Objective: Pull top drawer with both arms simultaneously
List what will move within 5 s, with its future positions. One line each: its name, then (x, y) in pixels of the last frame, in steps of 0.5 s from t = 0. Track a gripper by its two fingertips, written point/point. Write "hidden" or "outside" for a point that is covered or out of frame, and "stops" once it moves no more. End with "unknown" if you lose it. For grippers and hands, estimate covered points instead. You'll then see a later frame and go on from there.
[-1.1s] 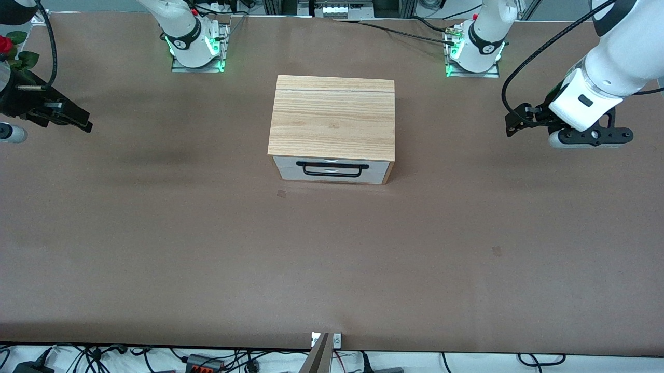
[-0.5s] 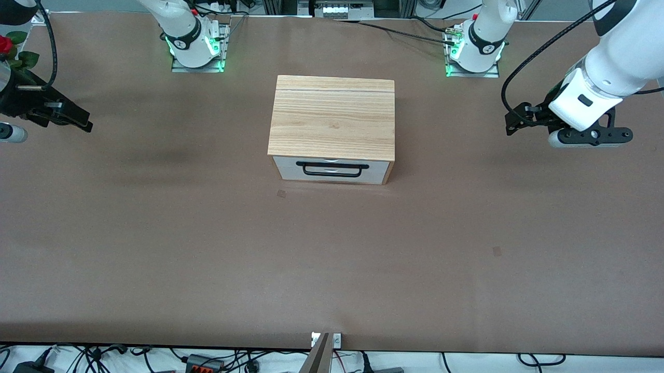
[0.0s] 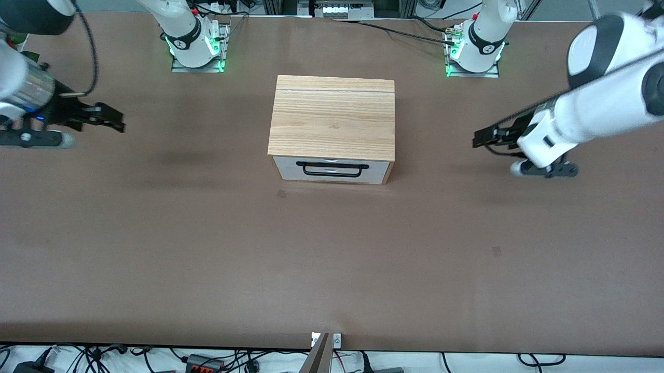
white-fronted wooden drawer with black handle: (332, 128) (332, 128) (332, 128) (332, 128) (332, 128) (332, 128) (332, 129) (332, 131) (331, 139) (330, 151) (330, 152)
robot's left gripper: (474, 144)/(507, 146) (429, 167)/(452, 174) (391, 176)/(400, 187) (365, 170)/(367, 182) (359, 172)/(360, 179) (353, 172)/(354, 175) (352, 174)/(353, 176) (352, 175)/(353, 178) (352, 188)/(353, 190) (351, 200)/(352, 202) (351, 202)/(352, 205)
robot's right gripper: (84, 128)/(122, 129) (180, 143)/(204, 141) (241, 164)/(253, 158) (282, 174)/(286, 165) (301, 176)/(301, 166) (307, 174)/(307, 168) (310, 171)/(310, 169) (310, 173)/(310, 170) (309, 185)/(309, 183) (307, 196)/(307, 194) (303, 207)/(303, 199)

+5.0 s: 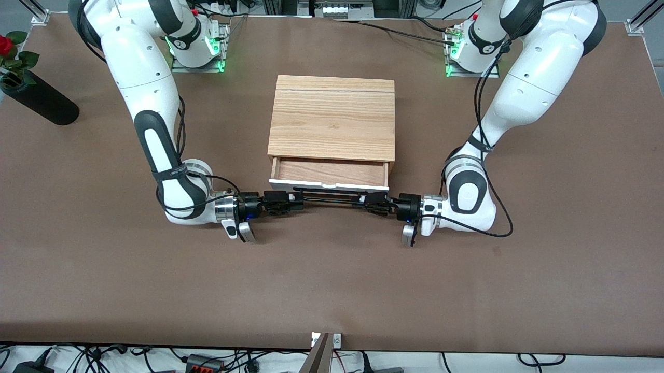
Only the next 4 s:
robot's left gripper: (351, 201)/(352, 204) (358, 209)/(361, 218) (379, 219)/(387, 234) (410, 218)/(418, 236) (454, 197)/(470, 218) (496, 179)/(526, 194) (532, 167)/(571, 169) (528, 153)/(567, 153) (525, 137)/(564, 137)
robot's right gripper: (303, 206)/(303, 199) (298, 212)/(297, 201) (288, 214)/(290, 203) (235, 210)/(250, 199) (158, 196)/(181, 185) (86, 147)/(123, 138) (74, 131)/(114, 128) (55, 120)/(93, 119) (52, 124)/(91, 124)

